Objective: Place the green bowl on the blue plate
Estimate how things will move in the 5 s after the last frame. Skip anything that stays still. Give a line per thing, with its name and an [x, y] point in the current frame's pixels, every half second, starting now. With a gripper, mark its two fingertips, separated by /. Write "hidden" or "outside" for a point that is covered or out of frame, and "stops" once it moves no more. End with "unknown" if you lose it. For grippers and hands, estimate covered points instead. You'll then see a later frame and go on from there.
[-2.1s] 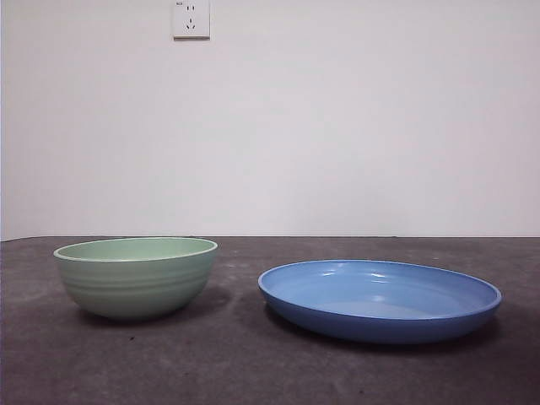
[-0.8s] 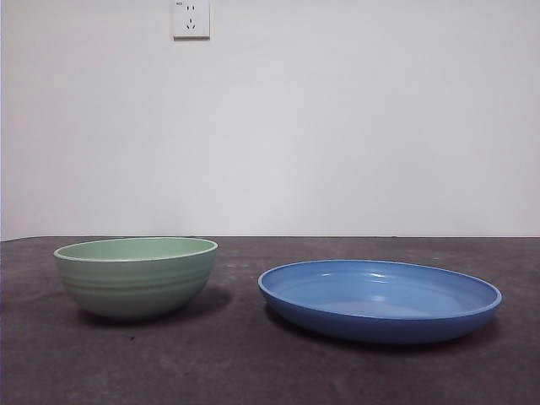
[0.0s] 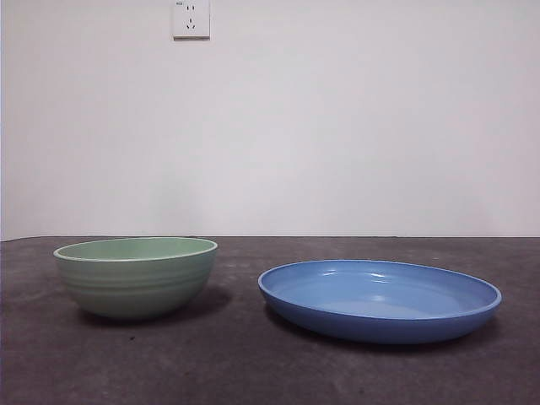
green bowl: [136, 277] [136, 277] [136, 277] [136, 277] [136, 277] [136, 277] [136, 271] [137, 253] [205, 216] [306, 215] [355, 242]
left gripper: outside outside [44, 41]/[105, 2] [34, 100]/[105, 53] [22, 213]/[102, 182] [38, 281]/[115, 254] [67, 270]/[102, 258] [76, 248]/[85, 245] [146, 207]/[154, 204] [244, 207]/[252, 204] [287, 230]/[295, 228]

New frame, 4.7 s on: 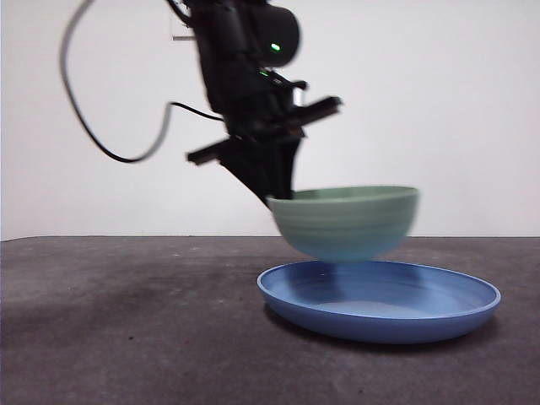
green bowl: [343, 223] [362, 254] [368, 269] stops
left gripper: [279, 214]/[287, 212] [292, 240]/[300, 239] [285, 252]/[325, 247] [263, 133]/[336, 101] outside outside outside outside outside outside outside
right gripper: outside outside outside outside outside outside outside outside outside [458, 128]/[537, 175] [451, 226]/[509, 260]

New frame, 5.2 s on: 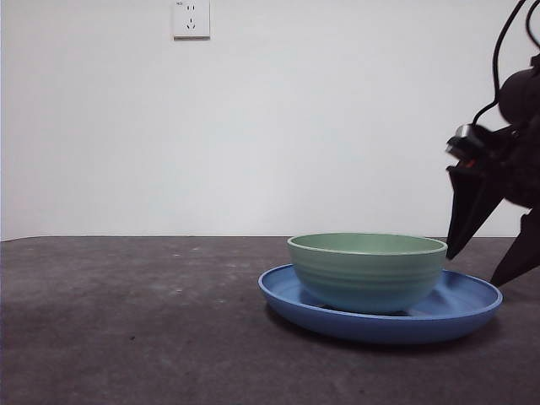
green bowl: [368, 272] [368, 271] [353, 251] [247, 222] [229, 269] [233, 273] stops
blue plate: [380, 301] [380, 301] [370, 280] [254, 253] [236, 300] stops
right gripper: [449, 258]/[493, 283] [462, 292]/[470, 295] [447, 255]/[454, 257] [346, 233]/[353, 237] [332, 279]/[338, 282] [330, 207]/[391, 226] outside outside outside outside outside

